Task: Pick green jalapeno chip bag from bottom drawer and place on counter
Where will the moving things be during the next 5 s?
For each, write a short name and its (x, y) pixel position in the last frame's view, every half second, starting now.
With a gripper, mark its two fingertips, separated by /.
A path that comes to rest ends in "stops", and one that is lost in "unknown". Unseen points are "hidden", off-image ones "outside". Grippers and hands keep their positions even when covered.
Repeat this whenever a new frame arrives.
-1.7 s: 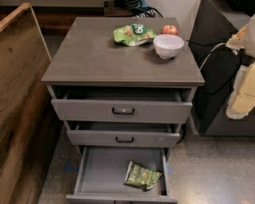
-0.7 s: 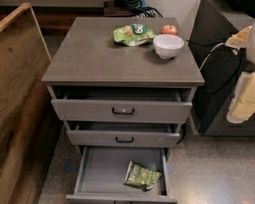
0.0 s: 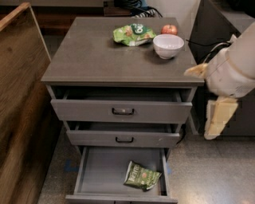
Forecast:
robot gripper with yellow fingers: (184, 74)/(209, 138) (163, 99)/(197, 151) (141, 124)/(185, 164) (139, 126)/(183, 165) (137, 135)/(178, 171) (133, 145)/(171, 177) (130, 151)/(165, 180) (129, 157)/(161, 184) (128, 161)/(160, 187) (128, 164)/(159, 189) (131, 165)/(160, 190)

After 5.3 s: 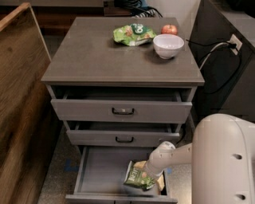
robot gripper with yellow fingers: (134, 165)/(161, 190) (136, 165)/(161, 189) (136, 164)/(161, 187) (137, 163)/(160, 186) (135, 162)/(158, 185) (133, 162)/(157, 185) (132, 163)/(155, 184) (132, 163)/(154, 184) (133, 165)/(152, 183) (135, 167)/(150, 181) (135, 167)/(148, 180)

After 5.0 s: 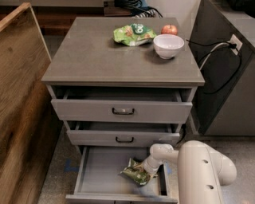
green jalapeno chip bag: (139, 172) (140, 173) (142, 175) (145, 178) (149, 179) (153, 179) (155, 177) (156, 175) (154, 165) (147, 148) (142, 133)
robot gripper with yellow fingers: (135, 167)/(148, 180) (137, 169)/(149, 180) (138, 170)/(150, 181) (141, 172)/(153, 184) (145, 173)/(157, 185) (149, 173)/(162, 186) (151, 171)/(165, 185) (152, 169)/(166, 183) (151, 160)/(165, 173) (146, 144)/(161, 156) (141, 129)/(157, 139)

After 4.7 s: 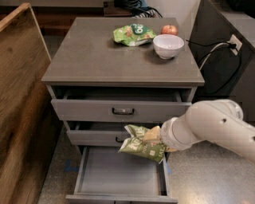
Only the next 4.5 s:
green jalapeno chip bag: (144, 143) (142, 128) (143, 116) (148, 100) (151, 71) (131, 51) (123, 45) (119, 44) (116, 44) (114, 44)
robot gripper with yellow fingers: (143, 139)/(158, 151) (141, 123)/(157, 134) (142, 111)/(159, 122) (147, 95)/(164, 106) (151, 67)/(169, 76) (132, 48)/(150, 57) (123, 41)/(141, 50) (120, 41)/(137, 50) (117, 40)/(133, 50) (115, 40)/(130, 49)

